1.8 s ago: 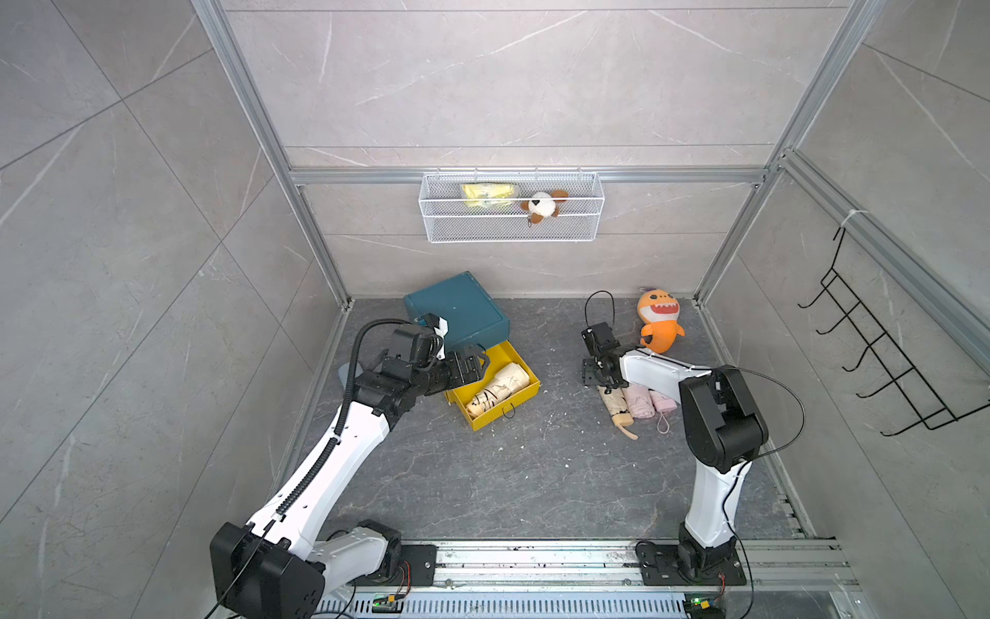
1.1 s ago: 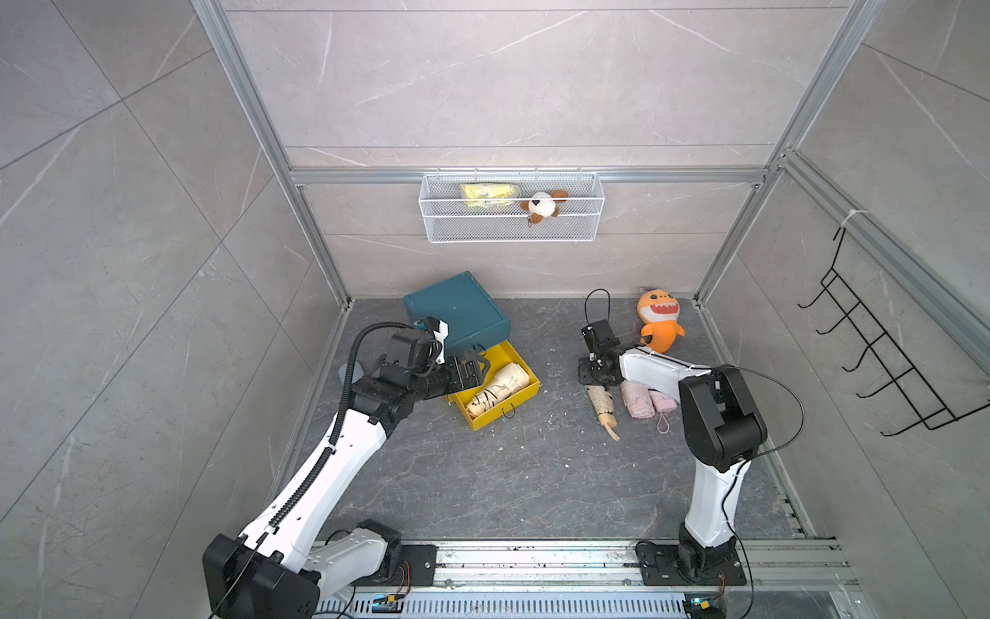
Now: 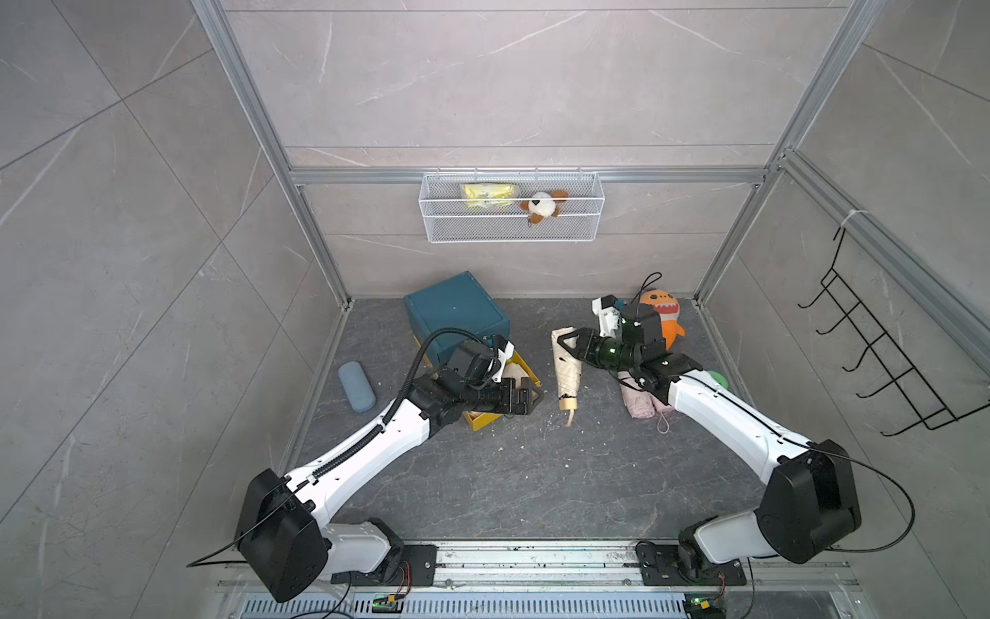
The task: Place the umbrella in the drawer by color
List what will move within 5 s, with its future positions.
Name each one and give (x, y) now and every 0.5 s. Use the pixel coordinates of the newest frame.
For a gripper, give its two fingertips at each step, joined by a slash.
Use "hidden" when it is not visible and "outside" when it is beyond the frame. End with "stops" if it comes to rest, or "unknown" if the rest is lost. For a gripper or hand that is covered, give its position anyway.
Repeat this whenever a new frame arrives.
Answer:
beige folded umbrella: (566, 370) (535, 370) (527, 370) (523, 378) (520, 381) (522, 386) (521, 385) (520, 379) (498, 362) (482, 365) (485, 367)
robot's left gripper: (507, 395)/(541, 395) (517, 381)/(551, 383) (527, 381)/(542, 382) (521, 390)/(536, 392) (517, 394)/(532, 398) (523, 397)/(537, 402) (518, 399)/(533, 404) (482, 374)/(519, 383) (451, 393)/(490, 394) (446, 415)/(484, 412) (448, 416)/(486, 413)
robot's right gripper: (559, 340)/(567, 344) (529, 340)/(535, 344) (524, 340)/(528, 345) (527, 346)/(540, 352) (533, 357)/(549, 358) (522, 366)/(537, 368) (519, 369)/(525, 370) (517, 358)/(524, 361) (501, 340)/(507, 343) (489, 345)/(495, 348) (489, 348)/(496, 351)

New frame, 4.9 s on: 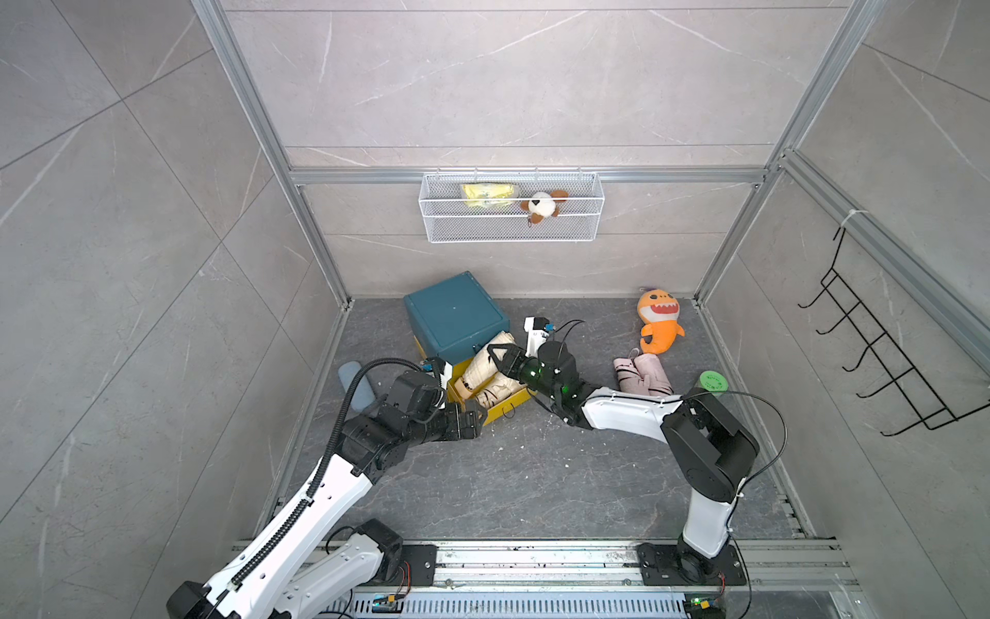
yellow drawer: (490, 384) (490, 384) (490, 384) (490, 384) (490, 384) (490, 384) (490, 384) (490, 384) (489, 381) (480, 368) (471, 357)
robot's left gripper: (448, 416)/(486, 413) (447, 415)/(484, 411) (428, 388)/(465, 377) (419, 365)/(453, 349) (411, 346)/(443, 326) (417, 345)/(444, 326) (425, 342)/(445, 328) stops
robot's right gripper: (490, 346)/(497, 349) (491, 350)/(508, 354) (511, 331)/(533, 333) (521, 361)/(542, 357) (510, 415)/(529, 406) (499, 426)/(517, 417) (500, 421)/(517, 414) (502, 411)/(511, 408) (502, 407)/(504, 406) (493, 391)/(496, 391) (481, 373)/(486, 372)

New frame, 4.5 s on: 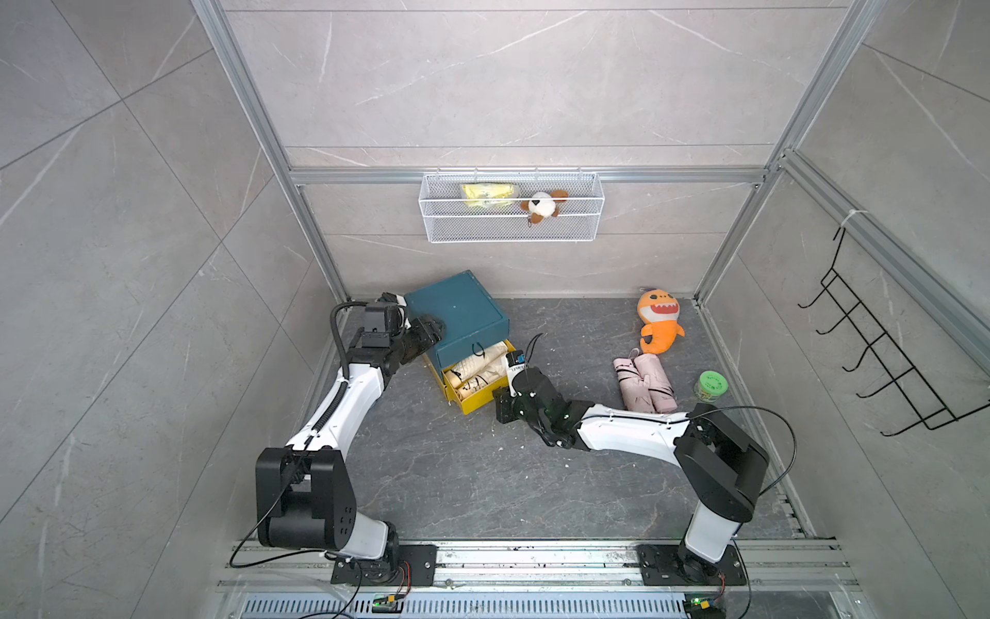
yellow drawer: (481, 368) (472, 358) (466, 349) stops
yellow drawer: (467, 364) (467, 364) (467, 364) (467, 364) (467, 364) (467, 364) (467, 364) (471, 368) (481, 381) (488, 393) (490, 398)
robot's right gripper: (494, 392)/(497, 392) (481, 374)/(486, 374) (477, 360)/(490, 363) (483, 365)/(498, 368) (489, 371)/(501, 375) (482, 380)/(493, 385) (477, 379)/(485, 384) (481, 383)/(482, 384) (498, 401)/(499, 402) (508, 421)/(509, 421) (505, 426)/(514, 427)

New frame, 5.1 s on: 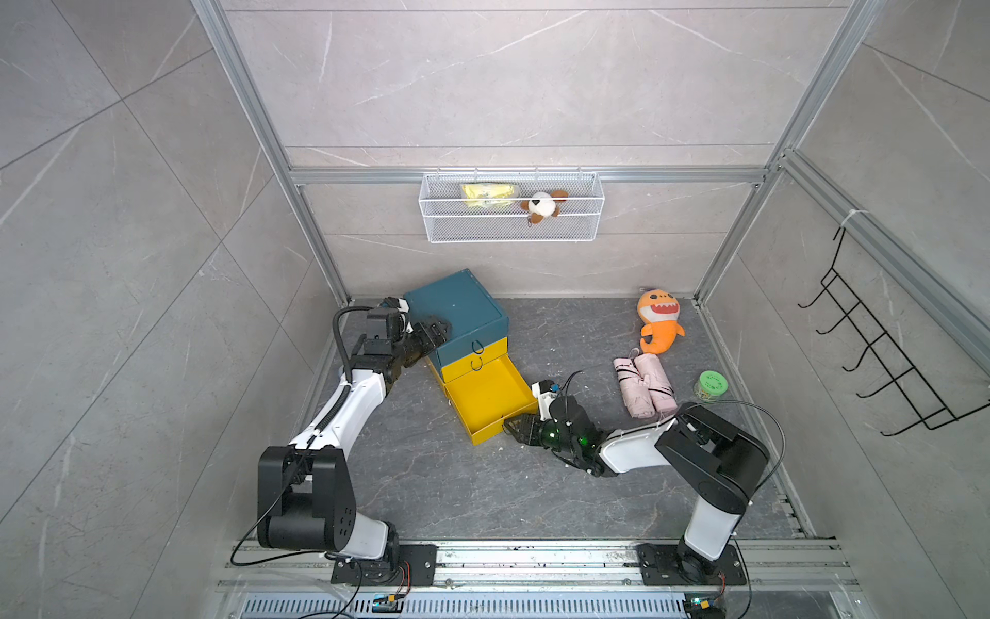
pink folded umbrella: (633, 388) (633, 388) (633, 388) (633, 388) (633, 388) (631, 389) (623, 391) (614, 393) (604, 396) (591, 399) (558, 386)
robot's left gripper: (427, 343)/(450, 326) (414, 358)/(442, 338) (438, 360)/(470, 347) (493, 386)/(528, 386) (516, 396)/(550, 400) (518, 397)/(551, 401) (518, 398)/(551, 402) (518, 398)/(551, 402) (516, 400)/(550, 404) (503, 397)/(538, 402) (514, 400)/(549, 406)
robot's right gripper: (505, 423)/(518, 424) (517, 408)/(535, 408) (541, 376)/(573, 374) (591, 357)/(624, 361) (620, 369)/(651, 376) (616, 373)/(646, 380) (603, 373)/(629, 379) (590, 380)/(616, 383) (593, 384)/(611, 384) (581, 390)/(595, 392) (542, 366)/(554, 369)

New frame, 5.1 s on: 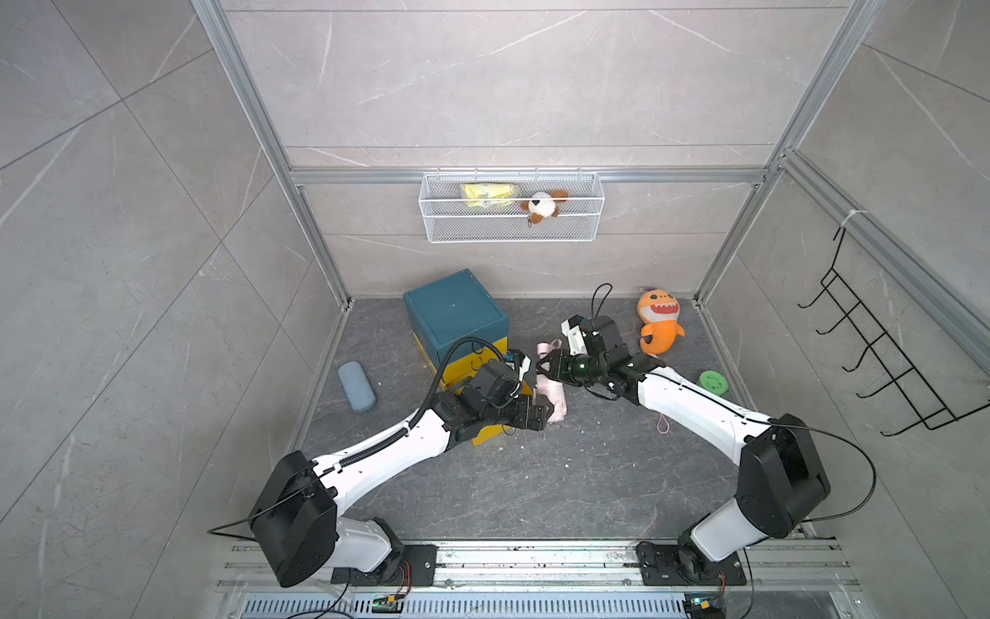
pink folded umbrella: (551, 382) (542, 380) (533, 377) (523, 373) (532, 377) (536, 376) (531, 382) (520, 388) (504, 387) (500, 390) (494, 397)
robot's left gripper: (517, 402)/(552, 408) (527, 399)/(553, 403) (530, 400)/(540, 402) (521, 395)/(529, 396) (530, 401)/(536, 402) (535, 401)/(540, 401) (527, 396)/(538, 396) (472, 382)/(495, 381) (451, 408)/(476, 405) stops
robot's right gripper: (538, 366)/(550, 369) (525, 362)/(536, 367) (527, 358)/(545, 365) (542, 361)/(556, 364) (536, 357)/(546, 360) (530, 359)/(536, 362) (532, 357)/(534, 359) (519, 372)/(523, 374) (503, 369)/(510, 371) (502, 370)/(509, 374) (495, 383)/(504, 387)

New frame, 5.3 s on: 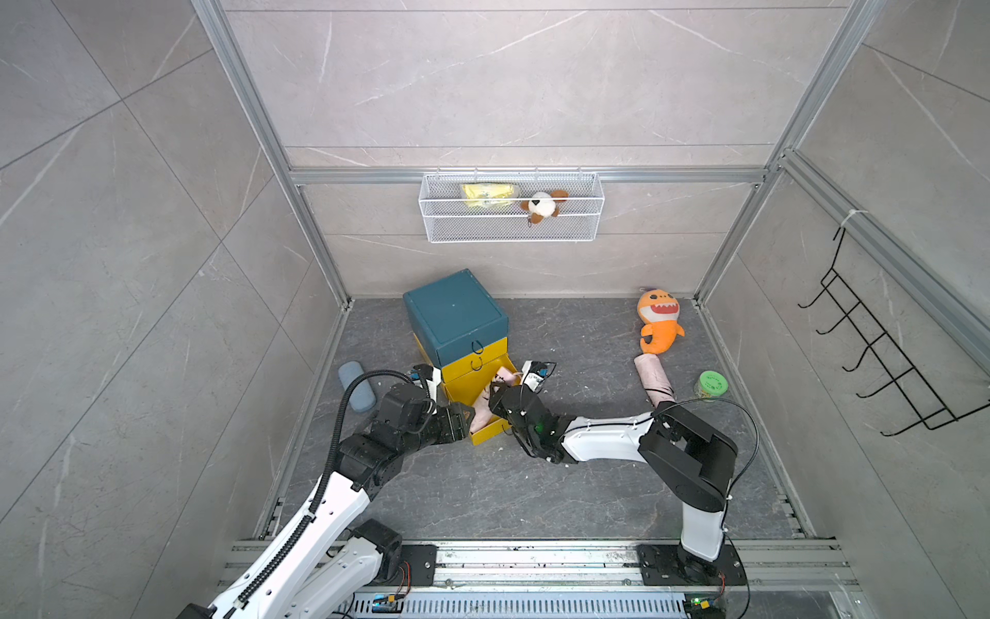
pink folded umbrella: (656, 384) (656, 384) (656, 384) (656, 384) (656, 384) (656, 384) (656, 384) (648, 385) (633, 379) (614, 381) (583, 382)
robot's left gripper: (448, 415)/(474, 412) (449, 415)/(474, 411) (450, 416)/(478, 411) (483, 410)/(512, 410) (527, 410)/(556, 414) (532, 414)/(560, 418) (532, 413)/(560, 418) (532, 413)/(560, 418) (531, 414)/(559, 419) (522, 411)/(551, 415) (517, 399)/(546, 402)
robot's right gripper: (492, 384)/(504, 391) (502, 375)/(518, 382) (518, 360)/(542, 368) (560, 353)/(594, 358) (617, 358)/(651, 369) (638, 358)/(671, 370) (635, 364)/(666, 376) (627, 364)/(656, 374) (620, 366)/(637, 371) (606, 369)/(618, 372) (576, 369)/(587, 372)

